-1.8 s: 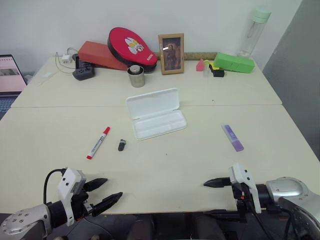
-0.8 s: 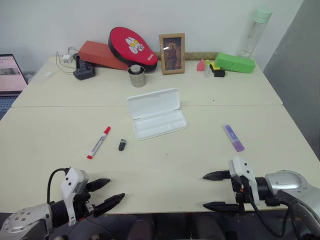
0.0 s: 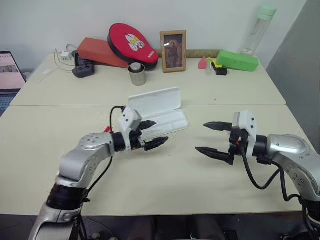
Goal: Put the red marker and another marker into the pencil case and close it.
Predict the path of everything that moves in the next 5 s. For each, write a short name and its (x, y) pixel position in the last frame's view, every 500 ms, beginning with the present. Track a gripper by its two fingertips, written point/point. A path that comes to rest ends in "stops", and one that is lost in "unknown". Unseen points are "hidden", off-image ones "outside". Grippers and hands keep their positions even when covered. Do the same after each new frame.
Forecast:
white pencil case: (158, 113) (158, 113) (158, 113) (157, 113) (162, 118) (169, 136) stops
left gripper: (157, 123)/(169, 138) (166, 125)/(175, 141) (165, 127)/(174, 141) (167, 129)/(171, 135) (173, 137)/(175, 140) (175, 155)/(177, 159) (175, 155)/(177, 160) (178, 142)/(182, 160) (135, 134)/(148, 151) (94, 131)/(112, 138) (97, 137)/(111, 141)
right gripper: (203, 125)/(195, 148) (211, 118)/(201, 140) (213, 118)/(202, 139) (215, 115)/(203, 136) (217, 113)/(205, 134) (218, 116)/(206, 136) (219, 122)/(207, 143) (218, 120)/(206, 141) (206, 121)/(197, 143) (189, 124)/(183, 149) (189, 124)/(183, 149)

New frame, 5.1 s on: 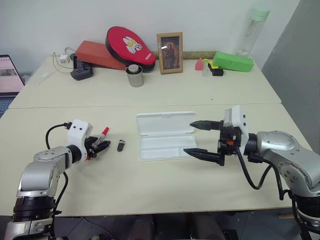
red-capped white marker: (98, 143) (100, 144) (107, 143) (133, 141) (158, 139) (168, 139) (168, 138) (167, 138) (167, 138) (166, 139) (165, 139)
purple marker: hidden hidden hidden hidden (234, 138) (234, 138) (234, 138) (234, 138) (232, 137) (224, 134) (185, 139)
left gripper: (98, 139)/(110, 142) (102, 139)/(107, 140) (113, 139)/(117, 143) (138, 137)/(141, 142) (162, 136)/(164, 141) (174, 134)/(176, 145) (178, 131)/(182, 152) (193, 121)/(201, 145) (199, 117)/(208, 141) (174, 124)/(184, 147) (136, 138)/(147, 160)
right gripper: (190, 125)/(183, 149) (190, 125)/(183, 149) (197, 119)/(190, 145) (204, 120)/(195, 144) (211, 121)/(200, 144) (221, 123)/(207, 142) (238, 126)/(220, 137) (241, 131)/(226, 143) (239, 138)/(230, 144) (230, 136)/(225, 143) (193, 137)/(191, 147)

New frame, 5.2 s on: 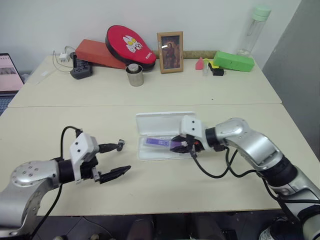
purple marker: (162, 143) (158, 149) (156, 151) stops
small black USB drive: (121, 145) (118, 146) (118, 146) (118, 146) (118, 146) (118, 146) (118, 146) (118, 146) (130, 149) (176, 143) (182, 148)
left gripper: (119, 145)/(131, 166) (118, 147)/(132, 169) (120, 146)/(133, 166) (120, 144)/(134, 164) (116, 141)/(132, 155) (111, 138)/(129, 144) (115, 142)/(130, 145) (119, 142)/(125, 144) (133, 145)/(138, 149) (178, 137)/(183, 144) (184, 143)/(188, 150)
right gripper: (171, 140)/(170, 149) (166, 144)/(166, 154) (163, 146)/(163, 156) (160, 142)/(160, 158) (159, 132)/(158, 156) (161, 123)/(159, 149) (161, 119)/(159, 145) (166, 118)/(162, 143) (179, 121)/(176, 145) (193, 127)/(185, 150) (200, 128)/(189, 150)

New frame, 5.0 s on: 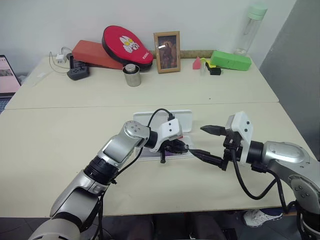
white pencil case: (165, 136) (165, 136) (165, 136) (165, 136) (165, 136) (164, 136) (164, 138) (165, 146) stops
left gripper: (184, 143)/(188, 150) (186, 142)/(190, 154) (189, 136)/(193, 155) (176, 113)/(183, 131) (157, 90)/(165, 103) (157, 102)/(160, 106) (163, 112)/(164, 114) (168, 133)/(169, 135) (170, 144)/(172, 147) (170, 141)/(171, 144) (155, 123)/(160, 128)
right gripper: (200, 128)/(189, 150) (201, 130)/(190, 151) (201, 129)/(190, 150) (205, 120)/(193, 142) (211, 109)/(197, 131) (213, 109)/(199, 130) (213, 109)/(199, 130) (214, 110)/(200, 130) (214, 111)/(200, 131) (214, 111)/(200, 131) (215, 111)/(201, 129)

